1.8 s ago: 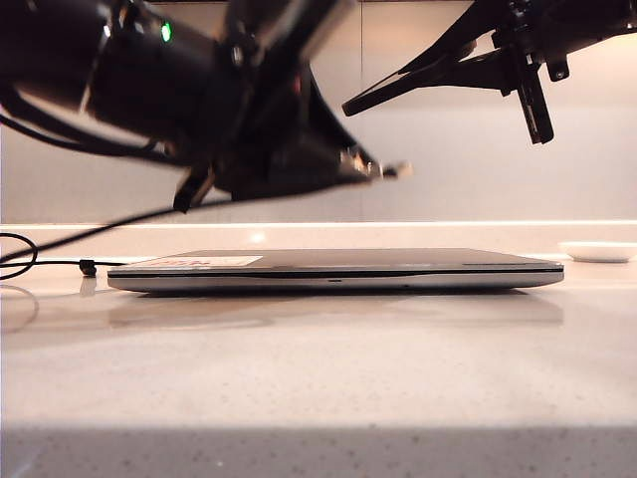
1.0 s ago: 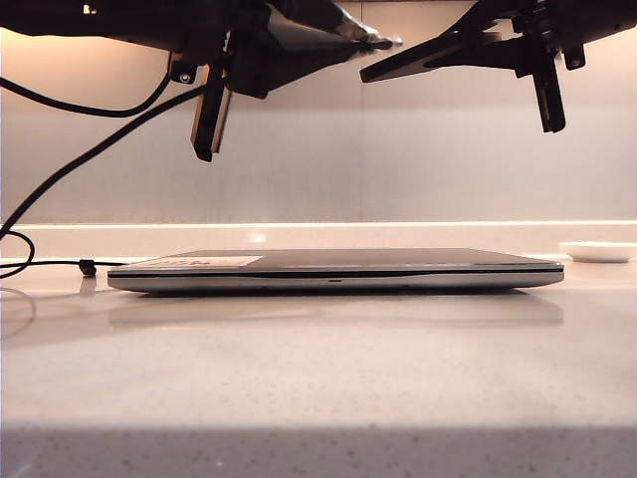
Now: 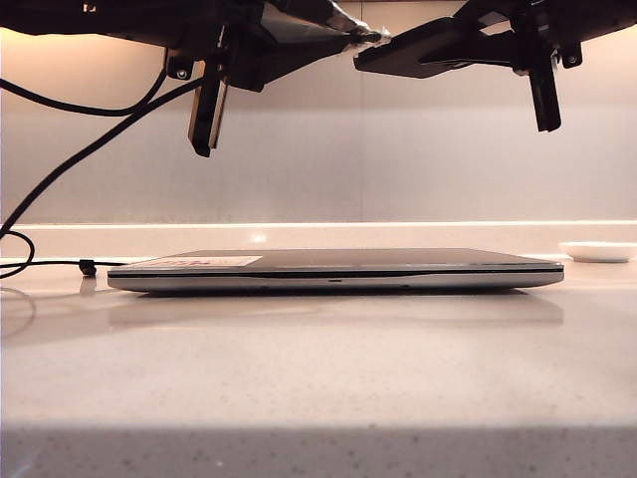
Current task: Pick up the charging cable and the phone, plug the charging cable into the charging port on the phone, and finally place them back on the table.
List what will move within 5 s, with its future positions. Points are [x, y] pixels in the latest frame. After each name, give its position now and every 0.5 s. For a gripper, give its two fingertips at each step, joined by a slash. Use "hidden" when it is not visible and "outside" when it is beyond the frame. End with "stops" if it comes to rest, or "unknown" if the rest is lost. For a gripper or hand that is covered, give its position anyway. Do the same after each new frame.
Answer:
black phone: [422, 48] [418, 47] [414, 46] [413, 41] [414, 39] [413, 38] [412, 36] [412, 37] [414, 44] [417, 50] [422, 53]
black charging cable: [141, 113] [141, 113] [141, 113] [141, 113] [141, 113] [142, 119] [142, 128] [146, 142] [155, 163] [165, 185] [169, 193]
robot's left gripper: [360, 38]/[364, 28] [360, 39]/[364, 28] [360, 39]/[364, 28] [360, 39]/[364, 28] [360, 39]/[364, 28] [360, 39]/[364, 28] [360, 40]/[363, 29] [363, 51]/[367, 40] [361, 46]/[365, 36] [358, 39]/[362, 29] [347, 67]/outside
robot's right gripper: [418, 52]/[420, 59] [411, 39]/[412, 46] [409, 49]/[411, 56] [408, 41]/[409, 49] [408, 40]/[409, 47] [409, 41]/[410, 49] [407, 38]/[408, 46] [394, 38]/[396, 45] [393, 37]/[394, 45] [401, 46]/[402, 54] [417, 52]/[418, 60]

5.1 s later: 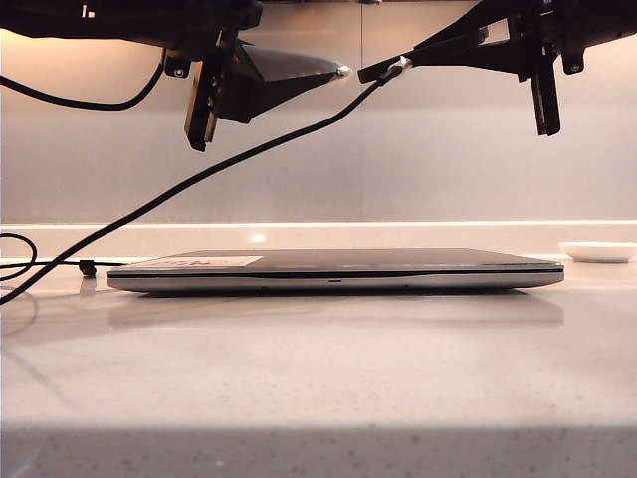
black phone: [423, 53] [405, 46] [400, 43] [400, 43] [400, 42] [420, 55] [439, 69] [515, 125] [591, 182] [585, 237] [594, 271]
black charging cable: [169, 194] [158, 177] [151, 168] [149, 162] [149, 159] [163, 190] [176, 221] [225, 262] [274, 304] stops
robot's left gripper: [347, 68]/outside [366, 75]/[397, 2] [376, 61]/[383, 47] [377, 60]/[383, 48] [376, 60]/[381, 48] [372, 60]/[383, 35] [344, 48]/outside [248, 46]/[252, 41] [218, 56]/[223, 52] [219, 58]/[224, 54] [207, 31]/[211, 27]
robot's right gripper: [416, 52]/[418, 60] [397, 47]/[398, 55] [391, 44]/[393, 52] [391, 42]/[392, 50] [390, 44]/[391, 52] [390, 48]/[391, 56] [439, 69]/[441, 76] [549, 125]/[552, 130] [584, 192]/[589, 196] [578, 248]/[584, 252] [609, 211]/outside

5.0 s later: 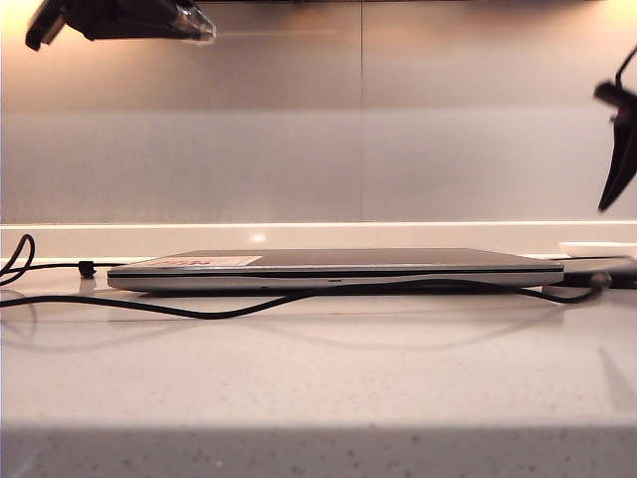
robot's left gripper: [207, 31]/[211, 27] outside [77, 46]/[82, 41] [57, 103]/[61, 100] [66, 123]/[70, 120] [12, 95]/[17, 93] outside outside stops
robot's right gripper: [609, 211]/outside outside outside outside outside outside outside outside outside outside outside

